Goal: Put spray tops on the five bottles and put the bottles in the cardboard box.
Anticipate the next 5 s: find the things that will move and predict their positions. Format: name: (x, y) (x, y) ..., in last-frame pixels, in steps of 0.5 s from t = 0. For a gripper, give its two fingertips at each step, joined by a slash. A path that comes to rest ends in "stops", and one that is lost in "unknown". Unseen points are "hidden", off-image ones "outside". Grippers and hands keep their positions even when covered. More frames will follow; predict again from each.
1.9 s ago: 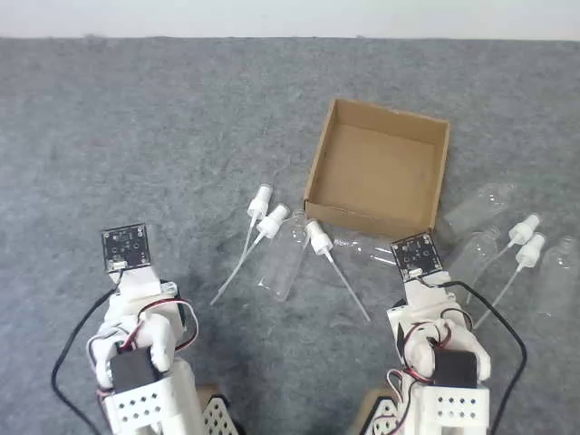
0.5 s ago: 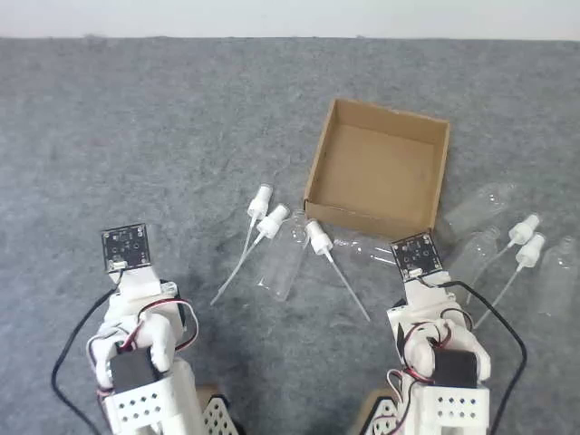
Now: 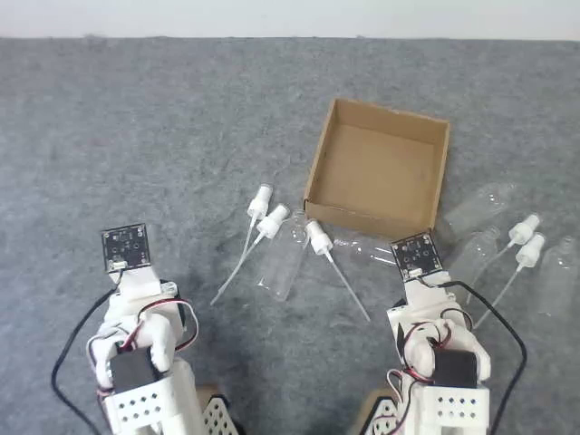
left gripper: (148, 283)/(157, 281) (148, 283)/(157, 281) (148, 283)/(157, 281) (148, 283)/(157, 281) (148, 283)/(157, 281) (148, 283)/(157, 281) (148, 283)/(157, 281) (148, 283)/(157, 281) (148, 283)/(157, 281) (146, 283)/(155, 283) (148, 263)/(159, 266)
right gripper: (405, 292)/(414, 289) (405, 292)/(414, 289) (405, 292)/(414, 289) (407, 280)/(417, 278) (409, 269)/(420, 266) (487, 234)/(506, 236) (555, 248)/(578, 261) (546, 257)/(578, 273) (535, 261)/(576, 275) (531, 262)/(575, 276) (530, 263)/(575, 276)

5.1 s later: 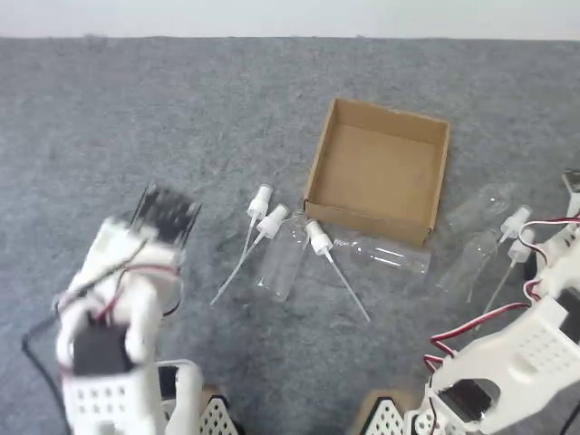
clear plastic bottle: hidden hidden hidden hidden hidden hidden hidden (372, 181) (330, 189) (278, 228) (257, 250)
white spray top: (255, 217) (255, 217) (255, 217) (252, 218) (245, 216) (214, 210) (184, 204) hidden (121, 217) (137, 187) (157, 139)
left gripper: (150, 256)/(160, 260) (217, 200)/(237, 208) (242, 188)/(267, 197) (246, 191)/(270, 200) (246, 194)/(261, 201) (213, 185)/(227, 190) (173, 176)/(188, 179) (140, 175)/(157, 177) (119, 170)/(144, 166) (118, 134)/(148, 131) (123, 80)/(155, 73)
right gripper: (530, 263)/(575, 276) (534, 265)/(569, 277) (535, 266)/(567, 277) (535, 266)/(567, 277) (535, 266)/(567, 277) (544, 257)/(573, 268) (520, 236)/(547, 244) (353, 176)/(388, 166) (305, 192)/(342, 175) (251, 227)/(285, 208) (232, 246)/(260, 219)

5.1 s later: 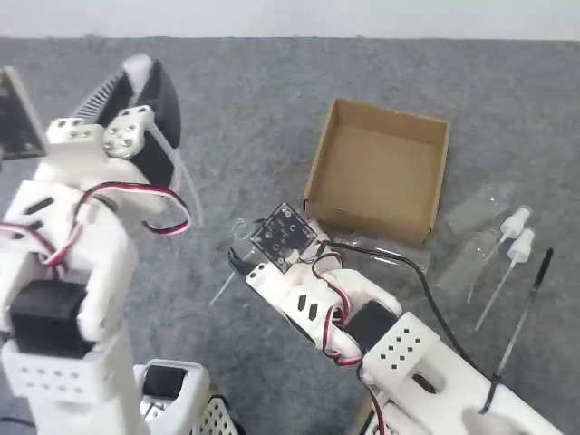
clear plastic bottle: (255, 254) (254, 253) (253, 249) (255, 247) (260, 246) (265, 244) (269, 242) stops
white spray top: (161, 129) (206, 134) (214, 163) (225, 185) (237, 194) (245, 197) (254, 201) (256, 203) stops
left gripper: (124, 69)/(157, 61) (173, 73)/(201, 66) (186, 106)/(213, 102) (203, 133)/(231, 131) (215, 143)/(245, 144) (219, 146)/(253, 149) (224, 148)/(261, 153) (193, 128)/(223, 130) (224, 135)/(248, 140) (227, 138)/(252, 144) (196, 124)/(223, 130)
right gripper: (230, 248)/(256, 220) (226, 245)/(249, 217) (222, 240)/(249, 214) (223, 240)/(252, 217) (228, 240)/(257, 216) (233, 234)/(262, 208) (237, 229)/(266, 200) (236, 223)/(268, 202) stops

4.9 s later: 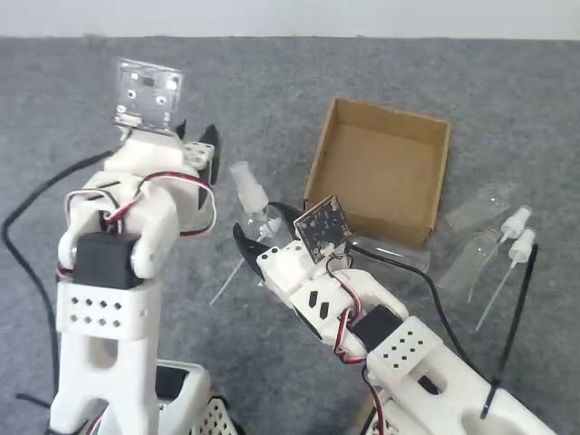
clear plastic bottle: (271, 241) (273, 241) (281, 224) (289, 193) (281, 183) (273, 173) (295, 170) (353, 111) (352, 118) (357, 126) (359, 129)
white spray top: (256, 205) (259, 205) (268, 186) (278, 153) (270, 143) (261, 133) (285, 131) (354, 75) (353, 86) (360, 96) (361, 101)
left gripper: (186, 120)/(213, 124) (204, 130)/(230, 136) (182, 147)/(216, 152) (186, 183)/(233, 192) (202, 188)/(256, 204) (218, 193)/(278, 216) (217, 198)/(276, 214) (208, 197)/(215, 198) stops
right gripper: (236, 223)/(268, 202) (237, 223)/(270, 202) (245, 204)/(282, 185) (254, 172)/(298, 157) (247, 164)/(290, 149) (241, 156)/(283, 141) (264, 152)/(306, 138) (326, 80)/(375, 78) (327, 90)/(370, 89) (335, 98)/(375, 99) (338, 101)/(377, 103)

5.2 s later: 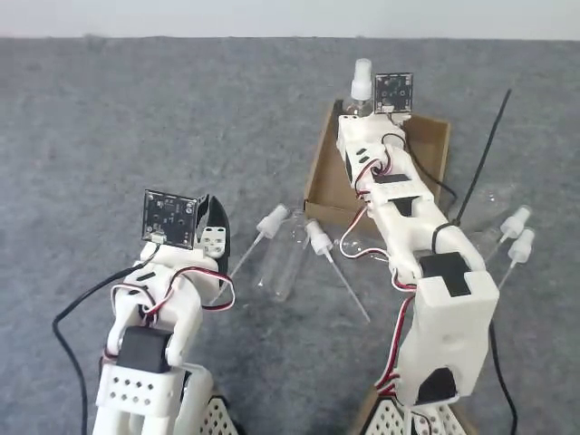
right gripper: (338, 101)/(377, 102) (339, 101)/(385, 102) (340, 100)/(392, 101) (343, 90)/(396, 92) (357, 77)/(409, 79) (414, 89)/(464, 91) (446, 151)/(491, 161) (469, 207)/(510, 223) (454, 239)/(495, 255) (465, 255)/(500, 270) (501, 261)/(530, 276)

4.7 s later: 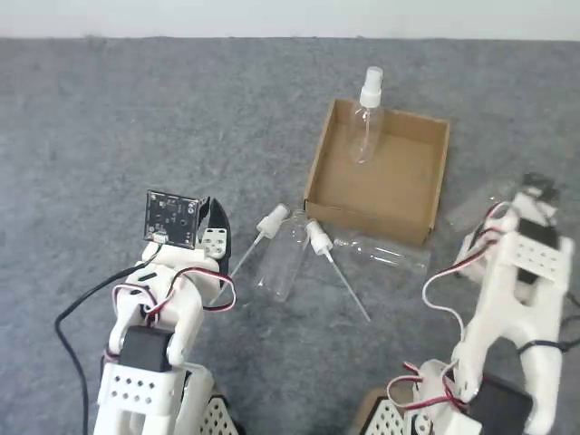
white spray top: hidden (510, 267) (510, 267) (510, 267) (510, 267) (510, 267) (508, 263) (474, 248) (419, 228) (321, 226) (270, 231)
clear plastic bottle: hidden hidden (564, 288) hidden hidden hidden hidden hidden (568, 320) stops
left gripper: (208, 198)/(215, 198) (208, 198)/(215, 198) (208, 198)/(215, 198) (208, 198)/(215, 198) (208, 198)/(215, 198) (208, 198)/(215, 198) (208, 198)/(215, 198) (197, 194)/(203, 195) (177, 188)/(184, 188) (167, 185)/(173, 185) (164, 184)/(170, 184)
right gripper: (477, 257)/(507, 272) (517, 263)/(546, 278) (553, 295)/(578, 310) (549, 308)/(578, 322) (526, 258)/(557, 274) (512, 239)/(542, 255) (510, 239)/(531, 251) (475, 222)/(492, 228) (416, 192)/(432, 193) (314, 189)/(329, 188) (258, 200)/(279, 202)

